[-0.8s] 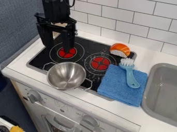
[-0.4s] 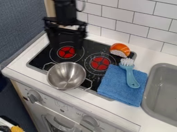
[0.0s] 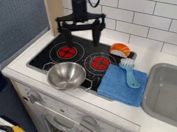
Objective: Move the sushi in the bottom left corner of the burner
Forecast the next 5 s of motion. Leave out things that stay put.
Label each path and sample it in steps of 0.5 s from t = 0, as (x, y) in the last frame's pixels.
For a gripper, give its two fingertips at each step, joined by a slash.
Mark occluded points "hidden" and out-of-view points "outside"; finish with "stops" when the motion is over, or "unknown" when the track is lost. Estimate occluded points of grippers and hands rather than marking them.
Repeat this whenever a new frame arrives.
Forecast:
toy salmon sushi: (120, 50) (120, 50) (120, 50) (120, 50) (120, 50) (120, 49) (118, 41) (108, 40) (93, 45) (74, 46) (54, 46)
black robot gripper: (70, 47)/(96, 46) (96, 47)/(113, 38) (112, 45)/(123, 35) (118, 48)/(127, 40) (118, 53)/(126, 45) (118, 55)/(125, 49) (116, 47)/(124, 41) (103, 44)/(114, 42) (86, 48)/(99, 48) (67, 48)/(81, 50) (47, 50)/(60, 50)

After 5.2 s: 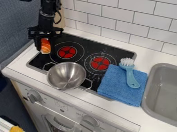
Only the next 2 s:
toy salmon sushi: (46, 46) (41, 50) (38, 52) stops
black robot gripper: (39, 51)/(52, 50) (34, 54)/(48, 52) (28, 55)/(46, 51) (41, 46)/(60, 44) (61, 37)/(80, 39)

